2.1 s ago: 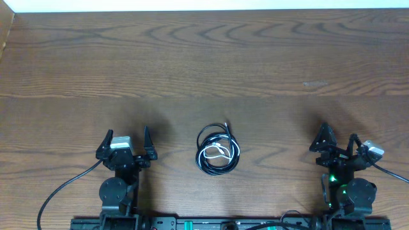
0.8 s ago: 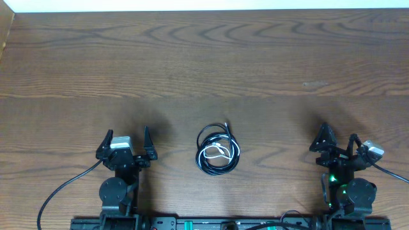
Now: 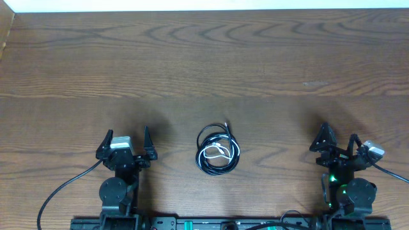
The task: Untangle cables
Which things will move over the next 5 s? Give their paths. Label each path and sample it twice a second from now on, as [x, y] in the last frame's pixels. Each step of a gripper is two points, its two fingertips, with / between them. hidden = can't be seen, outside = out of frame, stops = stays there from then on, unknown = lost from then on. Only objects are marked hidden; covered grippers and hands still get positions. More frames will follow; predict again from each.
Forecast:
black cable: [217, 151] [217, 151] [217, 151] [217, 151] [217, 151] [217, 151] [217, 151] [217, 151] [214, 150] [214, 147] [235, 133]
white cable: [219, 152] [219, 152] [219, 152] [219, 152] [219, 152] [219, 152] [219, 152] [218, 152] [215, 152] [214, 150] [235, 137]
robot's left gripper: [111, 134]/[144, 131] [115, 131]/[149, 130] [133, 117]/[166, 124] [151, 118]/[180, 125] [166, 140]/[194, 149] [159, 130]/[189, 140] [155, 130]/[186, 140] stops
robot's right gripper: [326, 124]/[352, 135] [313, 124]/[337, 128] [307, 116]/[334, 117] [287, 113]/[313, 113] [239, 144]/[263, 124] [222, 126]/[248, 115] [222, 139]/[238, 139] [234, 148]/[248, 148] [231, 151]/[239, 152] [230, 153]/[230, 153] [236, 108]/[236, 108]

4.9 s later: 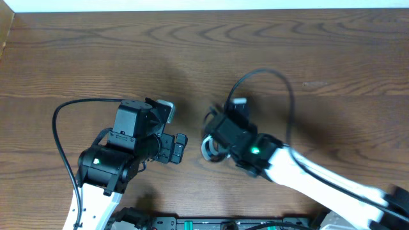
black cable: [222, 137] [267, 121] [267, 121] [267, 121] [265, 121] [261, 122] [262, 122] [260, 120] [246, 112] [239, 112] [239, 112]
white cable: [219, 144] [278, 118] [274, 119] [273, 119] [270, 120] [266, 122] [266, 122] [265, 122] [243, 113] stops
robot's left gripper: [155, 130]/[186, 140] [163, 132]/[192, 143] [169, 131]/[197, 142] [168, 132]/[197, 143] [168, 132]/[197, 143] [168, 132]/[197, 143] [168, 135]/[196, 146] [168, 135]/[196, 146] [168, 135]/[196, 146] [192, 120]/[217, 139] [204, 120]/[226, 136]
robot's right gripper: [230, 125]/[230, 125] [248, 101]/[248, 101] [265, 118]/[278, 119] [273, 119]/[280, 122] [266, 123]/[271, 125] [251, 122]/[264, 127] [265, 122]/[276, 125] [276, 129]/[276, 129] [257, 111]/[257, 111] [257, 77]/[257, 77] [260, 97]/[280, 95]

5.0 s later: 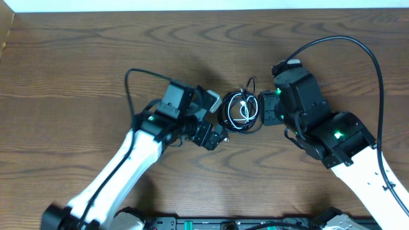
black cable: [239, 112] [239, 112] [239, 112] [241, 112] [252, 121] [240, 119] [227, 117] [220, 115] [225, 121] [240, 126] [259, 119]
white cable: [240, 112] [240, 112] [240, 112] [242, 113] [252, 122] [240, 119] [229, 115] [223, 112] [225, 118] [237, 124] [256, 116]
robot's left gripper: [204, 120]/[226, 136] [203, 111]/[225, 124] [205, 104]/[222, 110] [211, 111]/[225, 117] [233, 124]/[234, 124] [224, 108]/[225, 109] [214, 96]/[215, 97] [215, 100]/[216, 101] [220, 106]/[221, 107] [217, 119]/[218, 120] [187, 119]/[188, 120]
robot's right gripper: [260, 97]/[280, 95] [264, 111]/[274, 110] [253, 121]/[261, 119] [251, 123]/[260, 120] [251, 124]/[260, 121] [259, 119]/[263, 118] [251, 112]/[254, 111] [244, 103]/[259, 101] [230, 92]/[256, 89] [244, 97]/[267, 96] [291, 97]/[316, 104]

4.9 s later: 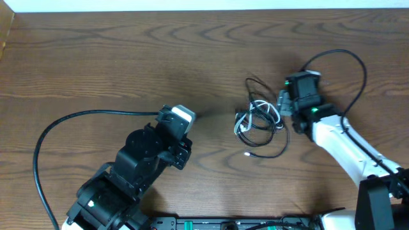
black cable: [260, 120] [257, 115] [253, 119] [245, 125] [239, 126] [246, 126] [252, 131] [255, 139] [255, 139] [254, 139] [241, 128]
white cable: [256, 117] [252, 112] [248, 114] [239, 119] [234, 121] [241, 121] [248, 126] [251, 132] [249, 133] [247, 134] [236, 126]
robot's left gripper: [190, 120]/[191, 121] [183, 120]/[191, 124] [194, 123]/[201, 128] [196, 124]/[203, 129] [196, 125]/[203, 130] [200, 127]/[213, 137] [206, 126]/[216, 134] stops
robot's right gripper: [285, 98]/[310, 103] [264, 100]/[288, 102] [254, 114]/[267, 110] [244, 113]/[248, 112] [239, 112]/[239, 112] [255, 84]/[255, 84] [323, 106]/[323, 106] [277, 112]/[309, 125] [260, 121]/[272, 130] [264, 120]/[264, 120] [229, 95]/[229, 95]

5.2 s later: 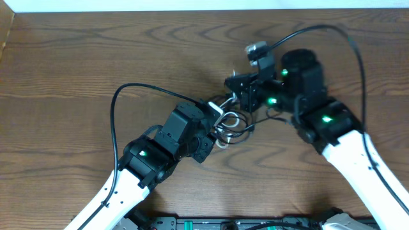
black cable: [231, 120] [233, 111] [258, 133] [261, 140] [264, 148] [267, 155] [264, 157] [280, 148] [308, 142] [334, 151] [323, 148]
white cable: [229, 119] [240, 97] [263, 105] [264, 107] [265, 109] [267, 111] [263, 112] [306, 108] [343, 100] [323, 91] [270, 77]
robot's left gripper: [205, 127]/[217, 136] [205, 128]/[218, 137] [227, 114]/[243, 129] [235, 109]/[250, 124] [236, 119]/[248, 131] [236, 120]/[248, 131] [238, 119]/[253, 133] [241, 122]/[255, 136] [241, 122]/[255, 137] [238, 127]/[252, 141] [237, 129]/[251, 143]
robot's right gripper: [226, 83]/[226, 83] [251, 56]/[251, 56] [259, 60]/[259, 60] [264, 65]/[264, 65] [272, 66]/[272, 66] [282, 65]/[282, 65] [279, 64]/[279, 64] [358, 31]/[358, 31] outside [342, 15]/[342, 15] [237, 40]/[237, 40]

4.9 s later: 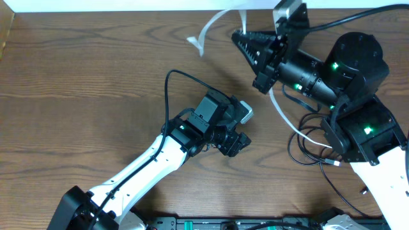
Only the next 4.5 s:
black cable: [323, 148] [323, 148] [323, 148] [326, 147] [328, 147] [334, 146] [334, 146] [320, 137] [286, 115] [255, 116]
white cable: [263, 73] [299, 96] [319, 125] [324, 120] [328, 116] [332, 112] [332, 112] [321, 108] [293, 97] [264, 98]
robot's left gripper: [237, 129]/[251, 143] [236, 129]/[250, 143] [236, 130]/[250, 144] [236, 131]/[250, 145] [235, 132]/[249, 146] [233, 135]/[247, 149] [233, 135]/[247, 149] [232, 136]/[247, 150] [232, 136]/[247, 150] [212, 116]/[228, 128]
robot's right gripper: [235, 38]/[235, 38] [289, 27]/[289, 27] [308, 47]/[354, 49] [330, 105]/[355, 137] [326, 136]/[334, 168] [321, 142]/[329, 169] [323, 138]/[330, 165] [323, 141]/[324, 146] [282, 103]/[282, 104] [249, 111]/[250, 111]

